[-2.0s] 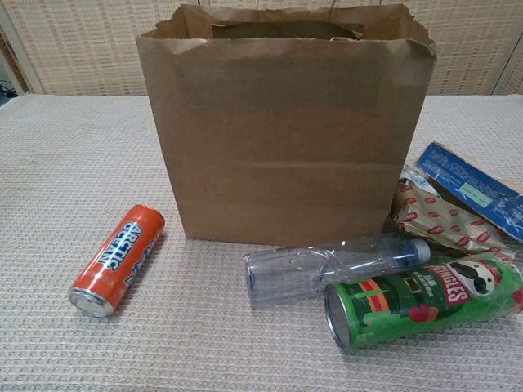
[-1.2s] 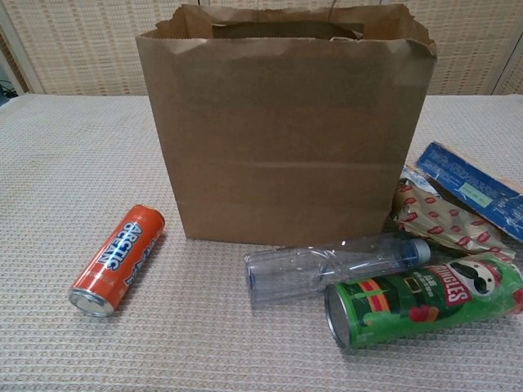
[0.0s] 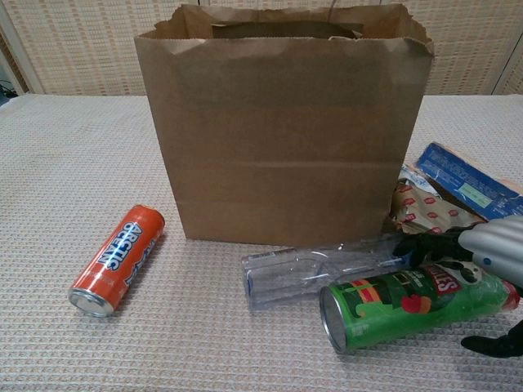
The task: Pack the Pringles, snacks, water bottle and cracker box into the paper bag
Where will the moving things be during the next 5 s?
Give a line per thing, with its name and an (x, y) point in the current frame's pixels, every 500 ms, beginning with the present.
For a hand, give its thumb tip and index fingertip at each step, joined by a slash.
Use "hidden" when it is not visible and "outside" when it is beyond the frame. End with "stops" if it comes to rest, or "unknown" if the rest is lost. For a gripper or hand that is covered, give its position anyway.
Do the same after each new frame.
green Pringles can: (420, 305) (410, 324) (391, 232) (391, 2) hidden (351, 2) hidden hidden hidden hidden hidden
right five-fingered robot hand: (463, 342)/(394, 253) (447, 367)/(381, 286) (397, 279)/(364, 189) outside outside (318, 12)/(299, 0) (334, 3)/(312, 0) (468, 85)/(441, 9) (492, 233)/(437, 133) (465, 262)/(412, 171) (438, 258)/(397, 180)

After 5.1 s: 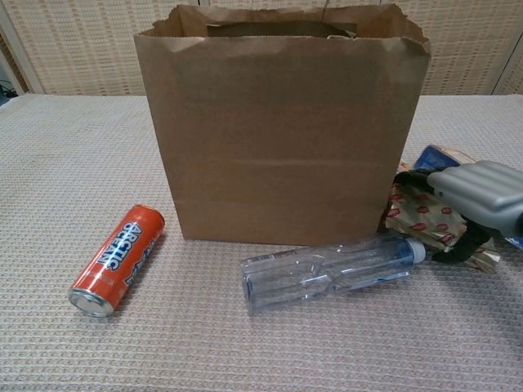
gold snack packet with red logos: (436, 223) (459, 206) (487, 18) (343, 2) (330, 10) hidden hidden hidden hidden hidden hidden
white snack packet: (417, 198) (418, 202) (418, 202) (418, 202) (418, 202) (418, 202) (418, 202) (418, 202) (421, 197) (431, 181) (455, 71)
clear plastic water bottle: (330, 271) (330, 272) (330, 272) (330, 272) (330, 272) (330, 272) (330, 272) (330, 272) (330, 272) (334, 278) (338, 285)
brown paper bag: (282, 124) (279, 125) (279, 125) (279, 125) (280, 124) (278, 124) (278, 125) (279, 125) (279, 125) (276, 127) (272, 128)
right five-fingered robot hand: (433, 257)/(394, 181) (448, 214)/(422, 162) (466, 10)/(449, 0) (331, 2)/(311, 0) (318, 5)/(293, 0) (378, 12)/(355, 0) (454, 101)/(425, 49) (463, 201)/(429, 119) (424, 223)/(399, 155) (418, 196)/(401, 149) outside

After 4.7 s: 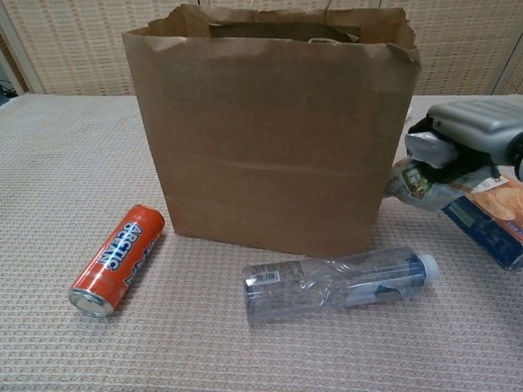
white snack packet: (436, 171) (467, 4) hidden hidden hidden hidden hidden hidden hidden hidden hidden
clear plastic water bottle: (337, 284) (338, 286) (338, 286) (338, 286) (338, 286) (338, 286) (338, 286) (338, 286) (338, 286) (345, 287) (319, 250)
right five-fingered robot hand: (421, 170)/(407, 135) outside outside outside (332, 29)/(306, 0) (495, 48)/(474, 0) (517, 206)/(453, 114) (460, 323)/(358, 221) (390, 337)/(300, 245) (346, 318)/(295, 254) (307, 269)/(277, 214)

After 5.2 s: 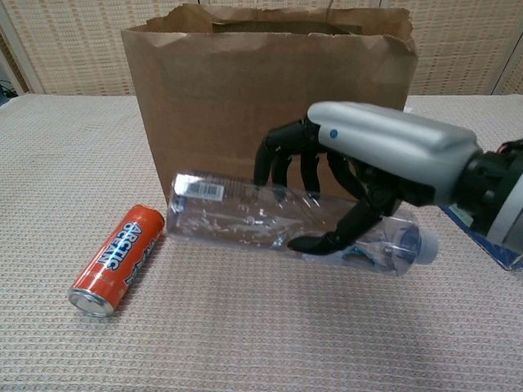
clear plastic water bottle: (299, 225) (298, 37) (342, 8) (306, 23) hidden hidden hidden hidden hidden hidden hidden
blue and orange cracker box: (483, 207) (483, 207) (483, 207) (483, 207) (483, 207) (483, 207) (483, 207) (483, 207) (483, 207) (458, 207) (423, 204)
right five-fingered robot hand: (288, 244)/(260, 183) (254, 73)/(256, 29) outside (273, 15)/(270, 0) outside (493, 44)/(490, 0) outside outside outside (521, 249)/(493, 212) (495, 234)/(459, 213)

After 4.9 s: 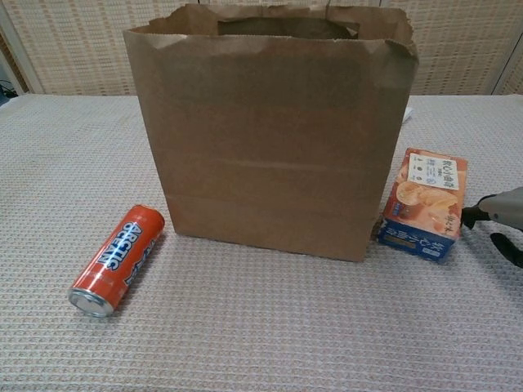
blue and orange cracker box: (425, 204) (418, 203) (418, 203) (418, 203) (418, 203) (418, 203) (424, 191) (469, 41) hidden (278, 0) (297, 16)
right five-fingered robot hand: (492, 236)/(461, 214) (507, 225)/(450, 209) (521, 184)/(444, 118) (489, 204)/(408, 145) (460, 218)/(387, 166) (444, 228)/(384, 180) (456, 217)/(390, 170) outside outside outside outside

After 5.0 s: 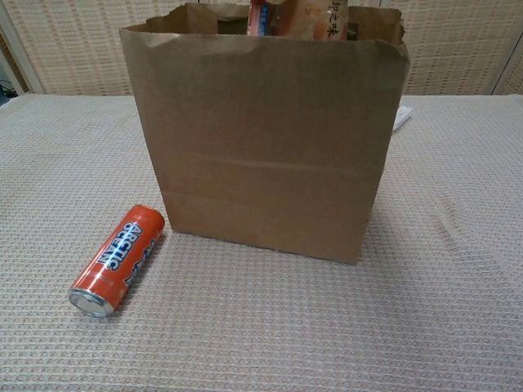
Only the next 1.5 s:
blue and orange cracker box: (297, 16) hidden (266, 110) (266, 110)

